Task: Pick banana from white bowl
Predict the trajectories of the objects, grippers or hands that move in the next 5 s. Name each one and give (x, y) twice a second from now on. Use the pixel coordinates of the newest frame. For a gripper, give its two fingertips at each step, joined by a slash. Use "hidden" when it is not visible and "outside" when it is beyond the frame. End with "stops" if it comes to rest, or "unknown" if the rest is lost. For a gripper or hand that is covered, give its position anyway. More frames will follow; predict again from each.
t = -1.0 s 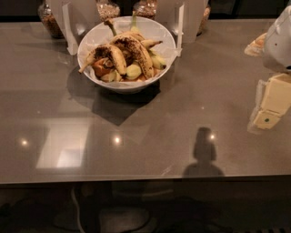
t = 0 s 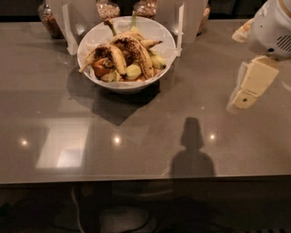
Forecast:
robot gripper: (232, 111)/(234, 38) (207, 93)/(212, 29) (182, 75)/(190, 21) (160, 61)/(170, 16) (145, 52)/(153, 18) (138, 53)/(146, 23) (133, 55)/(140, 27) (130, 57)/(136, 30) (128, 58)/(135, 33) (128, 56)/(133, 40) (128, 56)/(131, 45)

